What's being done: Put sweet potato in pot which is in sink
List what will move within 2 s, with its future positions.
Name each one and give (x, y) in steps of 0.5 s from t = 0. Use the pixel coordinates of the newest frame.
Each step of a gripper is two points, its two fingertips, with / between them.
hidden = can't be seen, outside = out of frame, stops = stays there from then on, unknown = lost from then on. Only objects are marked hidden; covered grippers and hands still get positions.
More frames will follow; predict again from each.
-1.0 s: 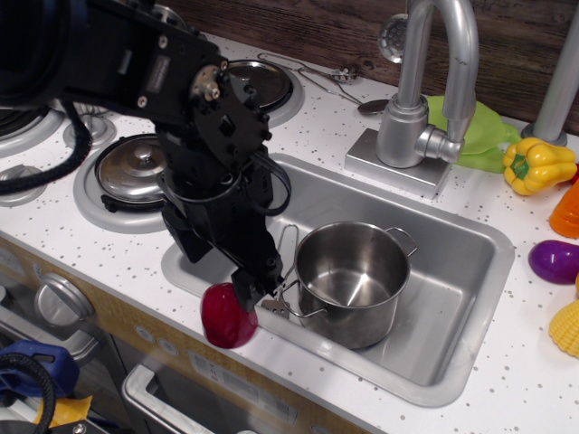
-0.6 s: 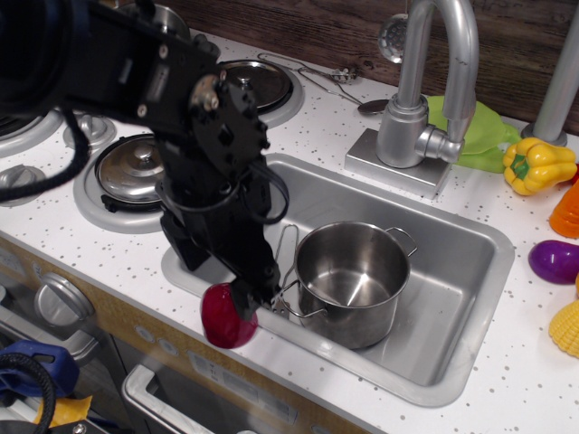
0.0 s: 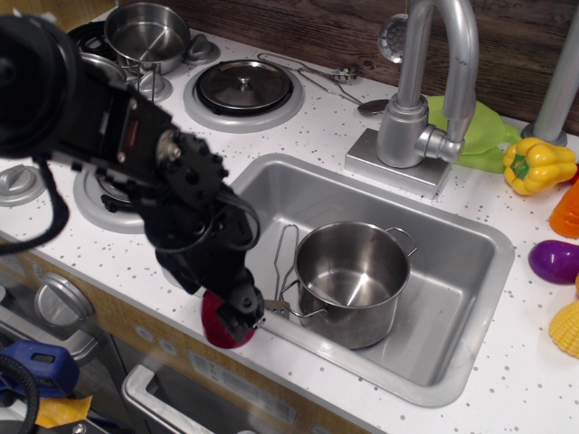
dark red sweet potato: (229, 316) (224, 309) (245, 280) (305, 288) (365, 295)
black gripper: (190, 290)/(239, 339) (201, 296)/(242, 335) (222, 267)/(265, 307) (271, 249)/(318, 290) (321, 231)/(371, 274)

